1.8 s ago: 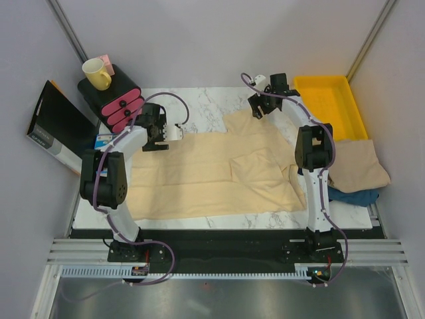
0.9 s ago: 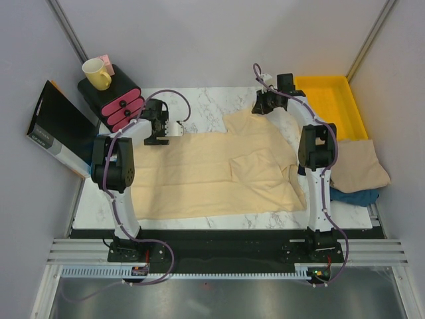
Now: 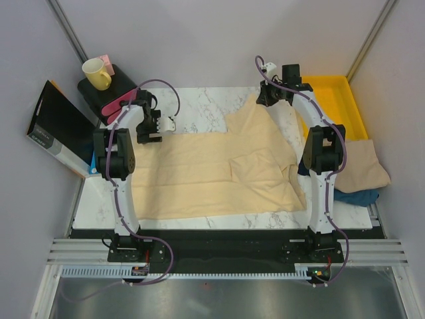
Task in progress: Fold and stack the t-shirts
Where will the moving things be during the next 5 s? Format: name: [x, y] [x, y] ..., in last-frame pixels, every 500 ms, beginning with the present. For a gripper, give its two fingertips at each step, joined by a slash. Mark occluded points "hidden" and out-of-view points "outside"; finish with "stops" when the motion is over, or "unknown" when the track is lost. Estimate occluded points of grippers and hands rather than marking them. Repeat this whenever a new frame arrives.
pale yellow t-shirt: [219, 172] [219, 169] [219, 167] [217, 167] [215, 169] [213, 174] [211, 179] stops
robot's left gripper: [144, 126]/[144, 143] [144, 137]/[144, 137] [144, 127]/[144, 127] [141, 134]/[141, 134] [138, 137]/[138, 137] [133, 146]/[133, 146] [133, 158]/[133, 158] [131, 159]/[130, 167] [130, 137]/[130, 151] [131, 141]/[131, 155] [132, 140]/[132, 154]
robot's right gripper: [258, 102]/[258, 102] [261, 98]/[261, 98] [263, 97]/[263, 97] [268, 106]/[268, 106] [274, 128]/[274, 128] [273, 149]/[273, 149] [274, 166]/[274, 166] [274, 184]/[271, 174] [260, 172]/[259, 162] [249, 161]/[249, 153] [251, 162]/[250, 156]

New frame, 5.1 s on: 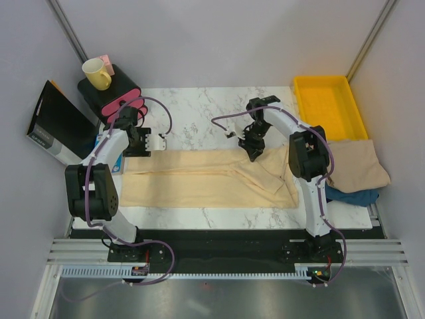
robot's left gripper: [132, 140]/[132, 153] [132, 139]/[132, 153] [133, 139]/[133, 153] [137, 139]/[137, 153] [137, 140]/[137, 154] [138, 141]/[137, 155] [138, 142]/[138, 156] [141, 142]/[140, 156] [142, 142]/[141, 156] stops
robot's right gripper: [251, 161]/[251, 158] [251, 162]/[251, 158] [249, 158]/[249, 153] [248, 161]/[248, 156] [248, 161]/[248, 157] [248, 160]/[248, 160] [246, 165]/[246, 165] [237, 171]/[237, 171] [236, 184]/[236, 184] [237, 192]/[235, 186] [253, 165]/[253, 165]

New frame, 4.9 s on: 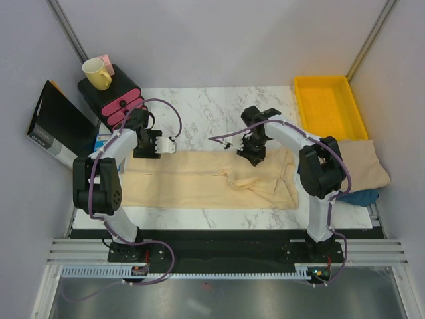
robot's left gripper: [145, 141]/[144, 155] [145, 142]/[144, 155] [146, 142]/[145, 155] [147, 142]/[145, 155] [147, 145]/[146, 159] [148, 145]/[146, 159] [149, 143]/[147, 157] [149, 143]/[148, 157] [150, 139]/[150, 158] [148, 109]/[157, 130] [129, 118]/[144, 136]
robot's right gripper: [253, 165]/[253, 165] [256, 180]/[256, 180] [248, 195]/[248, 195] [249, 191]/[248, 186] [237, 197]/[236, 191] [232, 199]/[231, 190] [229, 197]/[229, 197] [227, 196]/[227, 196] [230, 202]/[227, 189] [232, 162]/[235, 140] [237, 151]/[243, 130]

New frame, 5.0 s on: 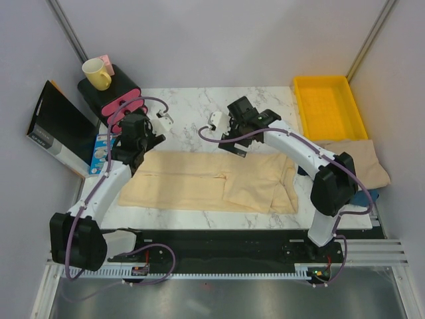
pale yellow t-shirt: [211, 181] [211, 181] [211, 181] [211, 181] [211, 181] [211, 181] [211, 181] [213, 176] [211, 153] stops
robot's left gripper: [127, 119]/[142, 136] [108, 104]/[130, 115] [112, 94]/[137, 100] [117, 137]/[137, 147] [131, 118]/[151, 132] [157, 129]/[169, 149] [161, 118]/[172, 138] [160, 116]/[170, 136] [159, 117]/[170, 137] [158, 126]/[168, 146] [169, 146]/[171, 167]
robot's right gripper: [237, 151]/[243, 130] [213, 118]/[222, 97] [218, 121]/[229, 102] [238, 138]/[248, 118] [250, 140]/[260, 121] [271, 171]/[281, 157] [272, 179]/[272, 179] [274, 168]/[274, 168] [264, 109]/[264, 109] [265, 95]/[268, 93] [263, 130]/[263, 130]

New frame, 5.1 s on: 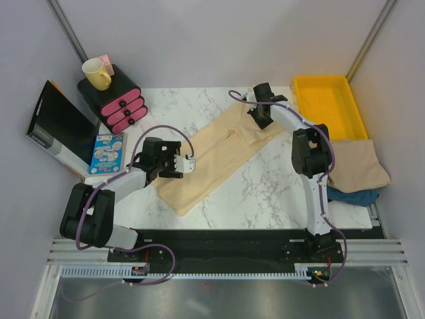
pale yellow t-shirt: [212, 153] [213, 153] [217, 154] [220, 158] stops
robot's left gripper: [171, 145]/[173, 165] [182, 148]/[178, 168] [205, 168]/[196, 186] [224, 174]/[212, 192] [215, 162]/[207, 182] [193, 183]/[189, 202] [193, 203]/[189, 219] [197, 216]/[184, 233] [197, 215]/[186, 231] [198, 213]/[186, 231] [198, 210]/[187, 229]
robot's right gripper: [263, 127]/[263, 127] [264, 124]/[264, 124] [247, 113]/[247, 113] [234, 114]/[237, 112] [245, 103]/[254, 96] [266, 156]/[272, 139] [261, 209]/[256, 192] [253, 218]/[246, 203] [255, 222]/[247, 204] [251, 227]/[241, 209] [256, 231]/[247, 214]

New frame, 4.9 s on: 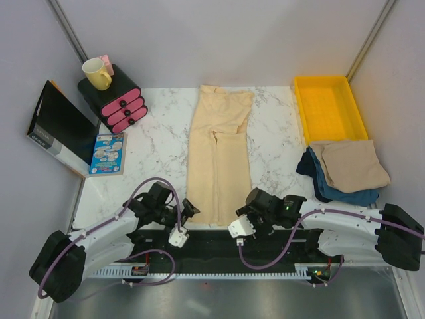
robot's left gripper: [199, 211]/[187, 230] [203, 182]/[194, 200] [198, 195]/[187, 212] [196, 207]/[183, 223] [200, 204]/[188, 220] [201, 204]/[188, 219] [200, 206]/[188, 221] [190, 219]/[190, 219] [190, 214]/[190, 214] [190, 207]/[190, 207] [191, 205]/[191, 205]
robot's right gripper: [256, 231]/[246, 214] [256, 231]/[247, 214] [256, 230]/[247, 213] [257, 230]/[247, 213] [256, 228]/[247, 211] [251, 224]/[246, 213] [250, 222]/[246, 215] [248, 220]/[247, 218] [245, 215]/[245, 215] [245, 205]/[245, 205] [244, 205]/[244, 205]

